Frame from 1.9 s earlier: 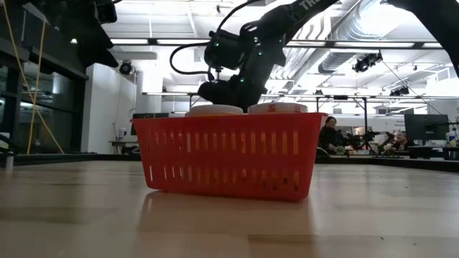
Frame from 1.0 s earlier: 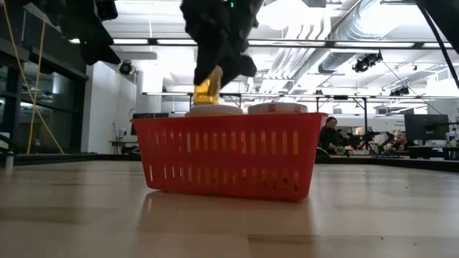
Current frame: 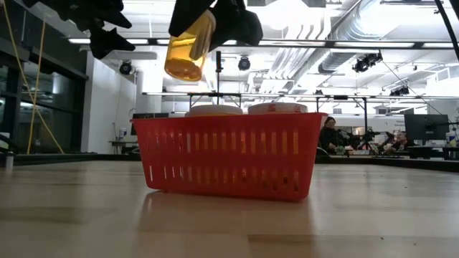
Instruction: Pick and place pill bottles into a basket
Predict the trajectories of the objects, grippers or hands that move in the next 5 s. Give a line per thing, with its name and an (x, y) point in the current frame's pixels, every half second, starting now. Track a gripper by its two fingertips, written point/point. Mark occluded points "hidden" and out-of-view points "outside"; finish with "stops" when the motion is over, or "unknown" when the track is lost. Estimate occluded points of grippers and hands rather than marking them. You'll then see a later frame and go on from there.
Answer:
amber pill bottle with white cap: (191, 44) (180, 72) (173, 96) (184, 101) (185, 107) (180, 146) stops
robot's left gripper: (134, 50)/(131, 26) (134, 50)/(131, 26) (134, 50)/(131, 27) (133, 51)/(130, 27) (132, 52)/(129, 28) (132, 52)/(128, 28) (132, 51)/(128, 27) (129, 32)/(122, 5) outside outside outside
robot's right gripper: (176, 37)/(193, 57) (153, 48)/(174, 72) (150, 97)/(175, 118) (171, 113)/(190, 127) (176, 109)/(195, 127) (170, 96)/(195, 123) (165, 19)/(183, 52) outside/(169, 13) outside outside outside

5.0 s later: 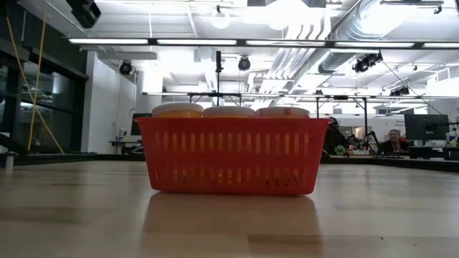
robot's left gripper: outside outside outside outside outside outside (113, 15)/outside (119, 22)/outside (120, 26)/(100, 0) (120, 34)/(99, 8) (121, 51)/(102, 28)
robot's right gripper: outside outside outside outside outside outside outside outside outside outside/(356, 24) (362, 19)/(352, 41)

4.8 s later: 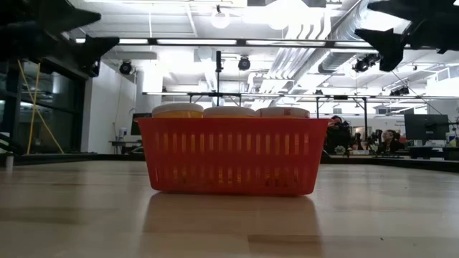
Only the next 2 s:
robot's left gripper: (120, 38)/(99, 13) (123, 61)/(108, 41) (119, 60)/(98, 42) (118, 60)/(97, 44) (118, 69)/(97, 57)
robot's right gripper: (366, 7)/(354, 31) (361, 24)/(352, 46) (378, 12)/(358, 35) (377, 28)/(358, 48) (377, 40)/(358, 55)

